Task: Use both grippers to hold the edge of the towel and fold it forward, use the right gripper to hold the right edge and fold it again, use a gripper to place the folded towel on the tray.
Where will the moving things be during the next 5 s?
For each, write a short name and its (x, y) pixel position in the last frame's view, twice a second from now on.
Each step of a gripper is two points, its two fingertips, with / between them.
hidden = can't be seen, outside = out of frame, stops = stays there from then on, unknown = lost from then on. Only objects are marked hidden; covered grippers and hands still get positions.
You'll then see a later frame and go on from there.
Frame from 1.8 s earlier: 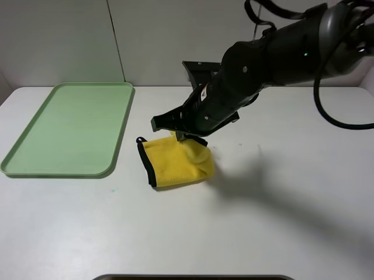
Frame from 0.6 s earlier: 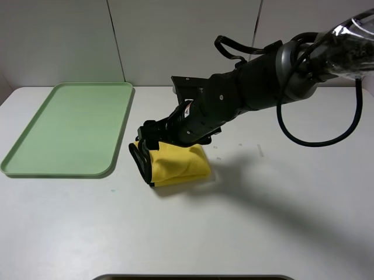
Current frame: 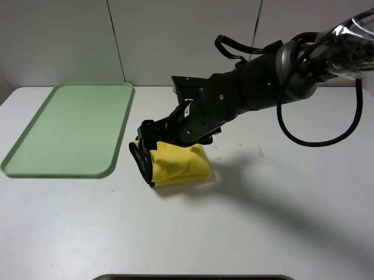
right gripper: (149, 149)/(141, 143) (152, 145)/(141, 136) (187, 150)/(173, 138) (243, 176)/(227, 172) (314, 193)/(292, 186) (362, 198)/(330, 186) outside outside outside outside outside

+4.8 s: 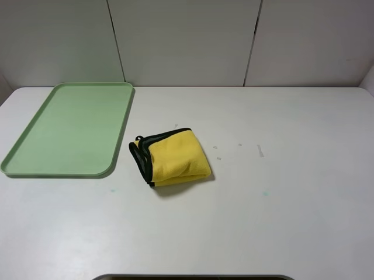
left gripper: outside outside (36, 131)/(0, 166) (79, 141)/(41, 173) (123, 152)/(82, 179) (157, 156)/(116, 178) (167, 158)/(128, 178) (177, 157)/(140, 177) (171, 163)/(146, 176) (165, 169)/(153, 175) (162, 171)/(156, 174)

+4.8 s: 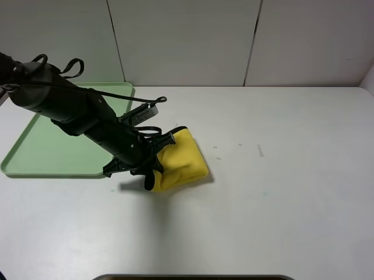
yellow towel with black trim: (173, 159) (173, 161) (167, 162) (146, 156) (108, 143) (77, 132) (68, 132) (67, 136) (64, 140) stops
left gripper: (162, 171)/(156, 174) (162, 172)/(156, 175) (154, 171)/(148, 174) (133, 160)/(127, 163) (96, 144)/(90, 146) (65, 132)/(60, 135) (58, 131)/(51, 134) (65, 131)/(45, 134) (72, 130)/(33, 132) (60, 126)/(20, 127) (38, 119)/(5, 123)

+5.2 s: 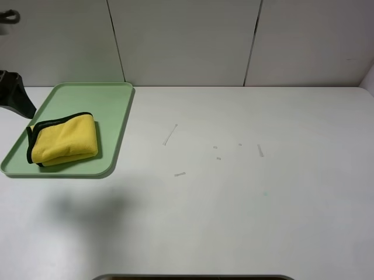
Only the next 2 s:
left gripper: (32, 117)/(0, 121) (7, 132)/(0, 141) outside outside outside

